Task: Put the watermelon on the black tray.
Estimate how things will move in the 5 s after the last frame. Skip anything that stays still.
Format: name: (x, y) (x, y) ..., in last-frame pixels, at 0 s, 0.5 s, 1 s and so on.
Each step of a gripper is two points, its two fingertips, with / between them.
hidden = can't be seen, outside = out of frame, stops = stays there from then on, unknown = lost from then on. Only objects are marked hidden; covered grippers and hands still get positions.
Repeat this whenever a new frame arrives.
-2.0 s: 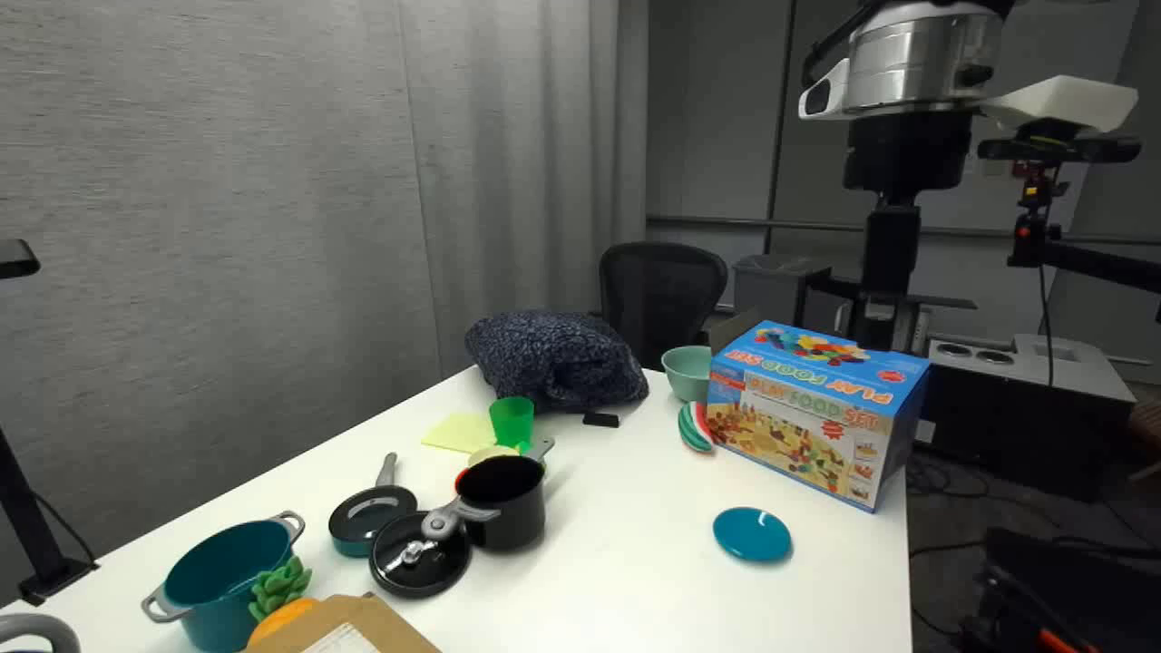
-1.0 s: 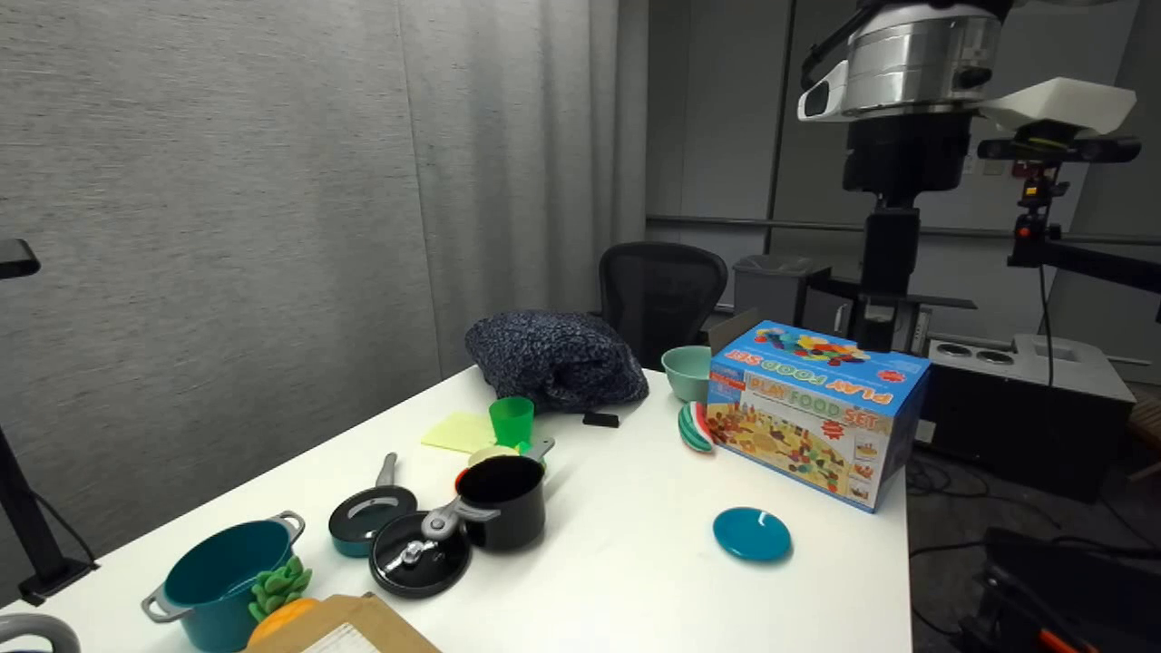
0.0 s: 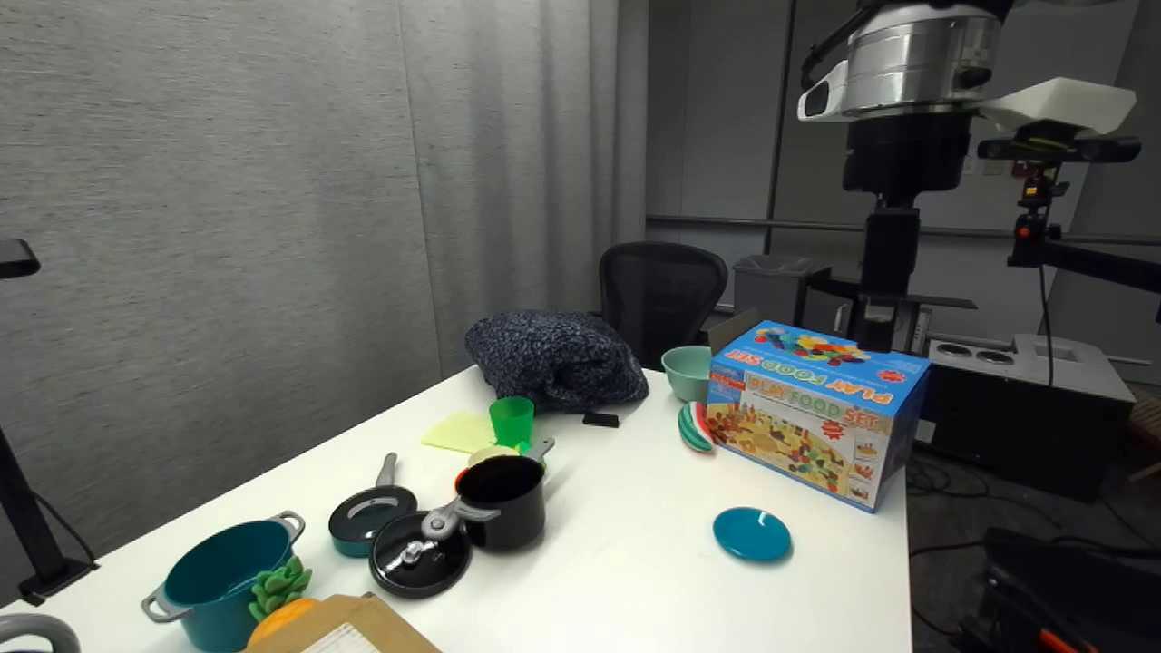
gripper: (877, 316)/(873, 345) (876, 318)/(872, 348) (817, 320)/(792, 352) (782, 340)/(742, 378) (782, 340)/(742, 377) (786, 334)/(746, 370) (757, 347)/(713, 373) (752, 359)/(709, 387) (714, 380)/(670, 407) (705, 369)/(658, 390) (705, 362)/(656, 379)

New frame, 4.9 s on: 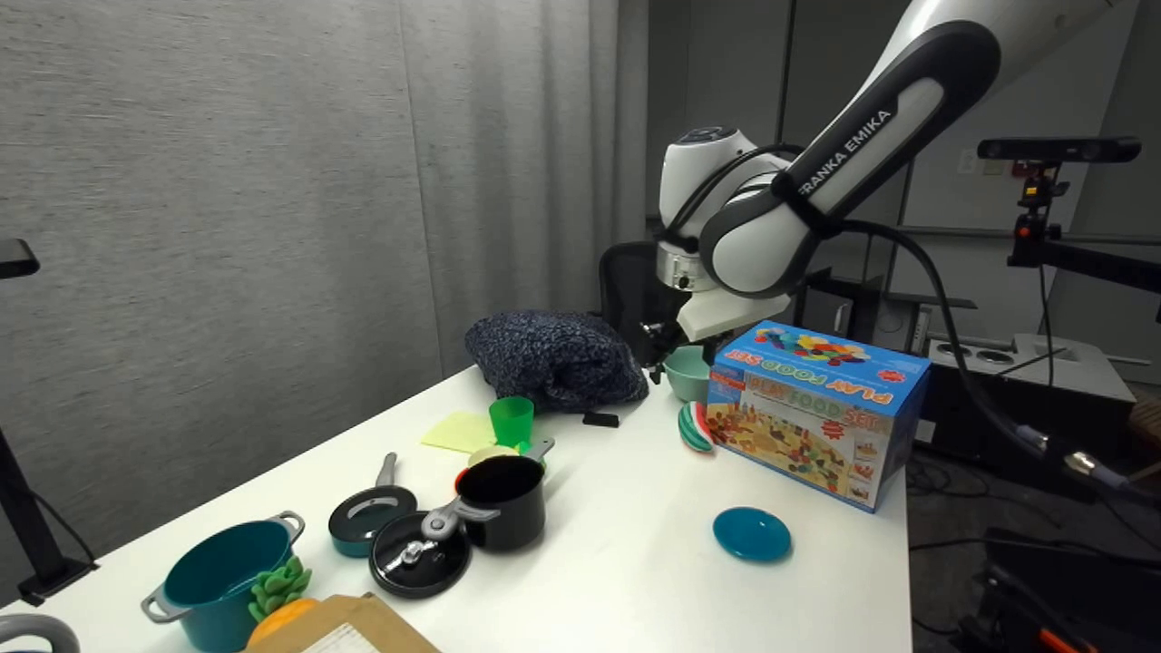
gripper: (705, 361)/(656, 379) (712, 366)/(664, 384) (725, 380)/(677, 398) (726, 394)/(680, 413) (730, 387)/(685, 405) (713, 393)/(666, 408) (712, 390)/(666, 406) (725, 392)/(679, 409) (736, 406)/(692, 425) stops

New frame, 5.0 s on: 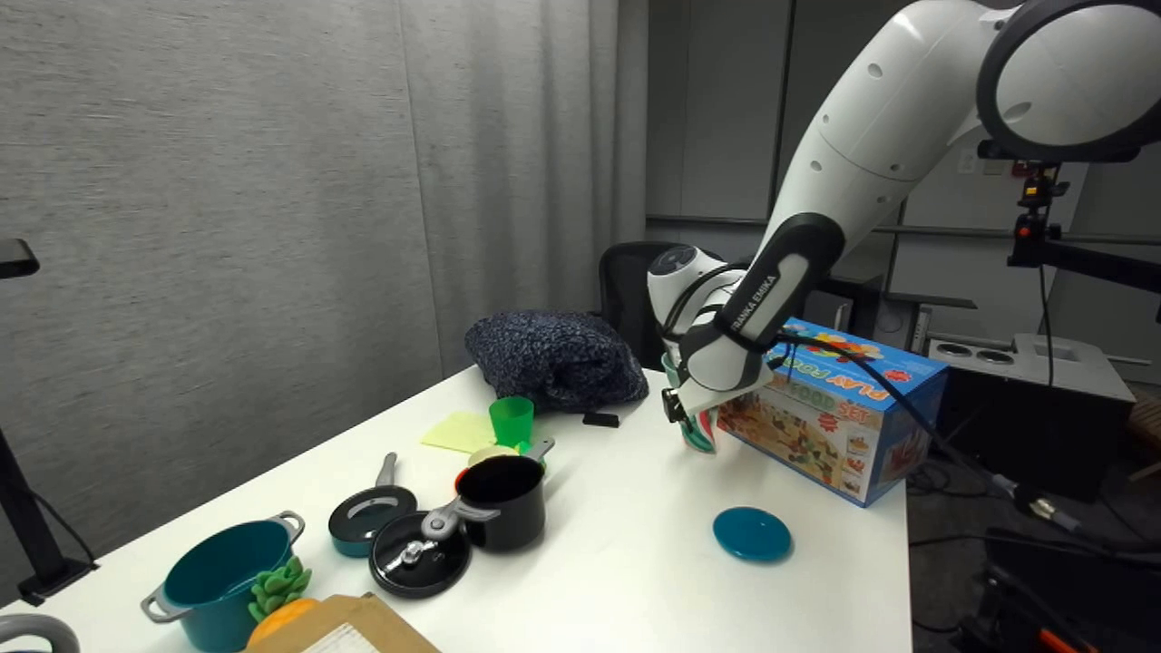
watermelon slice plush: (698, 428) (702, 421) (705, 419) (707, 417) (702, 415) (670, 407) (655, 414) (654, 434) (653, 454) (650, 488) (645, 531)
gripper: (735, 408)/(691, 427) (738, 404)/(693, 418) (727, 409)/(696, 418) (708, 413)/(702, 414) (700, 412)/(699, 413) (668, 399)/(666, 399) (644, 407)/(643, 407) (630, 441)/(629, 442) (641, 467)/(641, 469) (663, 445)/(662, 446) (663, 455)/(662, 456)

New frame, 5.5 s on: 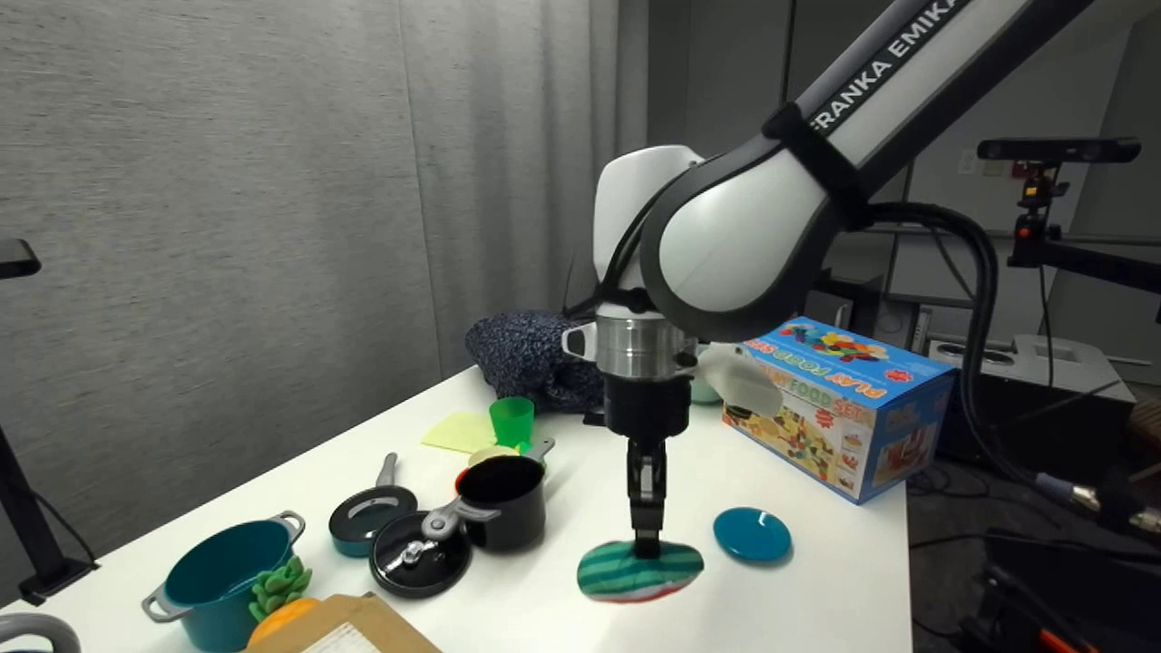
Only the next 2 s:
gripper: (647, 547)/(647, 549) outside outside outside (625, 648)/outside

